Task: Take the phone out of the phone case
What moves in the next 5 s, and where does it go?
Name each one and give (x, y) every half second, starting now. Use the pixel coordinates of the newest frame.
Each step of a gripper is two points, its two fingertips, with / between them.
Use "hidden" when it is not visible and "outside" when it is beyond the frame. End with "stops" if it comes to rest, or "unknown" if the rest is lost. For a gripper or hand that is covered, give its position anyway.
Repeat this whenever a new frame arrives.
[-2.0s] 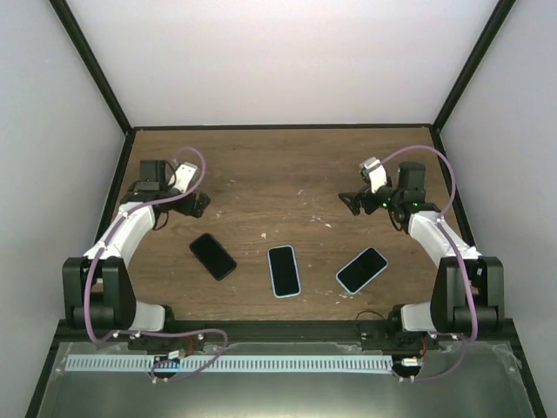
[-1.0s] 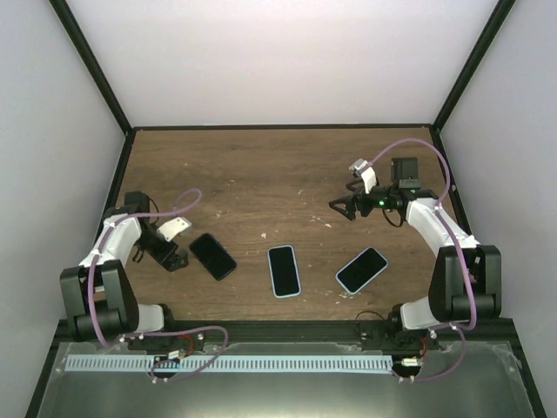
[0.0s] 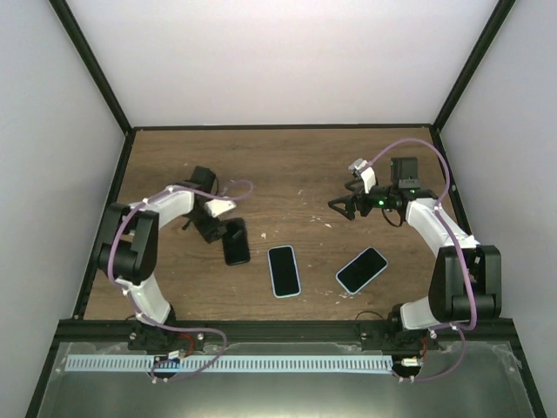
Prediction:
black phone case: (235, 241) (247, 232) (244, 231) (243, 229) (241, 222) (241, 222) (241, 223) (241, 223) (247, 191) (256, 175) (263, 179)
dark blue phone: (235, 241) (247, 232) (244, 231) (243, 229) (241, 222) (241, 222) (241, 223) (241, 223) (247, 191) (256, 175) (263, 179)
robot's left gripper: (203, 217)/(219, 238) (234, 202)/(249, 226) (247, 230)/(257, 258) (242, 228)/(252, 256) (205, 225)/(224, 246) (223, 221)/(243, 238) (226, 220)/(246, 236) (229, 219)/(246, 231) (229, 183)/(249, 196) (241, 176)/(261, 192) (248, 180)/(267, 196)
robot's right gripper: (329, 204)/(345, 187) (329, 203)/(345, 186) (328, 196)/(344, 181) (326, 194)/(335, 183) (325, 196)/(332, 189) (325, 190)/(336, 183) (326, 183)/(337, 176) (325, 175)/(337, 171) (314, 161)/(326, 162) (276, 162)/(284, 163) (271, 164)/(277, 166)

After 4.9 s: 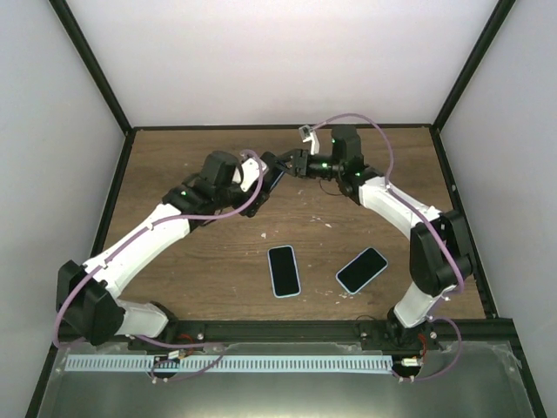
black phone case: (263, 179) (264, 180) (270, 186) (286, 193) (290, 198) (289, 199) stops
dark blue phone: (263, 179) (264, 180) (270, 186) (286, 193) (290, 198) (289, 199) stops
robot's left gripper: (248, 180)/(268, 196) (247, 180)/(266, 196) (227, 173)/(249, 187) (238, 201)/(251, 212) (253, 211)/(262, 223) (254, 211)/(262, 223) (255, 210)/(262, 223) (256, 211)/(262, 223) stops
robot's right gripper: (271, 163)/(277, 165) (271, 169)/(273, 170) (289, 169)/(290, 169) (305, 179)/(304, 178) (304, 183)/(303, 182) (304, 184)/(303, 182) stops

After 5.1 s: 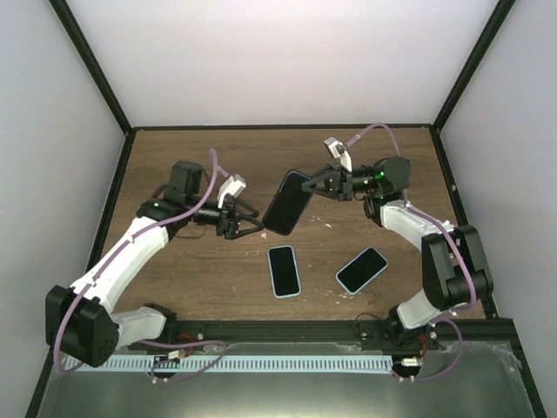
black phone case: (288, 202) (288, 206) (287, 210) (290, 208) (290, 207) (288, 210) (282, 212) (275, 211) (268, 198) (264, 191) (258, 188)
dark blue phone: (288, 202) (288, 206) (287, 210) (290, 208) (290, 207) (288, 210) (282, 212) (275, 211) (268, 198) (264, 191) (258, 188)
robot's left gripper: (259, 215)/(263, 227) (258, 214)/(263, 224) (248, 205)/(256, 212) (251, 212)/(254, 223) (260, 221)/(262, 231) (259, 220)/(263, 229) (265, 226)/(266, 234) (264, 226)/(266, 230) (260, 207)/(261, 208) (260, 206)/(260, 207) (250, 197)/(250, 196)
robot's right gripper: (302, 187)/(301, 185) (303, 187)/(302, 186) (302, 193)/(301, 192) (305, 190)/(304, 189) (304, 190)/(303, 189) (302, 194)/(301, 193) (296, 198)/(295, 197) (284, 194)/(283, 193) (276, 179)/(275, 178) (274, 176)/(273, 176) (272, 161)/(276, 156)

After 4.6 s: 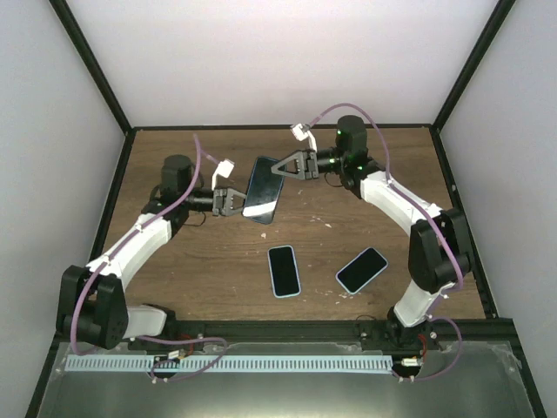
black phone case: (264, 190) (256, 187) (248, 184) (245, 184) (244, 185) (242, 185) (238, 185) (240, 187) (239, 187) (234, 183) (227, 178)
dark blue phone: (264, 190) (256, 187) (248, 184) (245, 184) (244, 185) (242, 185) (239, 184) (241, 185) (248, 179) (256, 171) hidden
robot's left gripper: (258, 203)/(258, 203) (247, 193)/(247, 193) (242, 192)/(243, 191) (242, 195)/(242, 193) (242, 195)/(243, 194) (241, 193)/(241, 192) (239, 190)/(239, 188) (239, 196)/(240, 195) (231, 201)/(232, 200) (247, 195)/(248, 194) (235, 190)/(236, 190)
robot's right gripper: (271, 172)/(271, 171) (275, 157)/(283, 150) (255, 163)/(268, 146) (231, 186)/(241, 166) (235, 198)/(244, 178) (236, 196)/(244, 179) (236, 189)/(240, 179) (242, 182)/(243, 180) (251, 165)/(252, 163) (277, 164)/(279, 162) (289, 167)/(290, 165)

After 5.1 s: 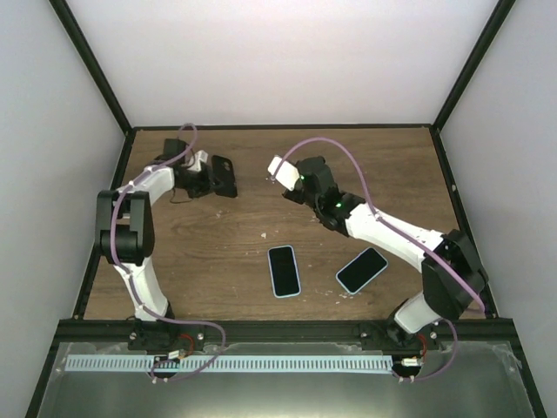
black phone case: (225, 177) (222, 181) (219, 186) stops
dark blue phone: hidden hidden (249, 177) (247, 171) (244, 161) (241, 160) (239, 164) (231, 177) (217, 200) (215, 226) (214, 230)
robot's left gripper: (222, 186)/(223, 186) (214, 193)/(215, 193) (205, 197)/(217, 189) (192, 181)/(206, 165) (218, 176)/(224, 163) (228, 171)/(231, 162) (230, 169)/(231, 166) (221, 177)/(221, 176) (209, 204)/(210, 204) (208, 229)/(208, 228) (206, 230)/(206, 230)
robot's right gripper: (287, 169)/(288, 167) (273, 173)/(274, 171) (259, 174)/(260, 171) (249, 165)/(250, 163) (240, 176)/(241, 175) (236, 177)/(237, 176) (232, 183)/(233, 182) (229, 199)/(234, 180) (238, 212)/(249, 178) (253, 214)/(266, 181) (253, 215)/(266, 182)

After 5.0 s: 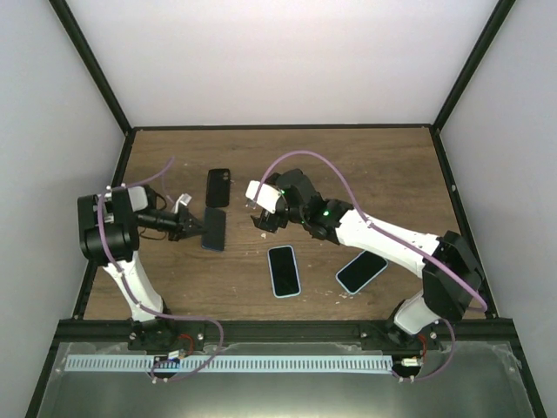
phone in light blue case: (284, 271) (284, 271) (284, 271) (284, 271) (287, 267) (294, 255) (296, 251) (296, 251) (296, 250) (293, 246) (276, 213)
robot's left gripper: (206, 230)/(206, 230) (201, 232)/(208, 224) (186, 221)/(204, 211) (188, 205)/(209, 199) (187, 202)/(208, 197) (187, 199)/(208, 194) (185, 194)/(207, 190) (189, 191)/(211, 189) (189, 190)/(211, 188) (190, 190)/(212, 188) (210, 195)/(228, 195)
robot's right gripper: (253, 215)/(266, 182) (254, 219)/(266, 186) (261, 231)/(271, 198) (266, 287)/(264, 252) (268, 288)/(266, 255) (299, 268)/(307, 237) (294, 268)/(303, 239) (289, 262)/(300, 235) (291, 262)/(302, 235) (290, 262)/(300, 239) (276, 230)/(287, 210)

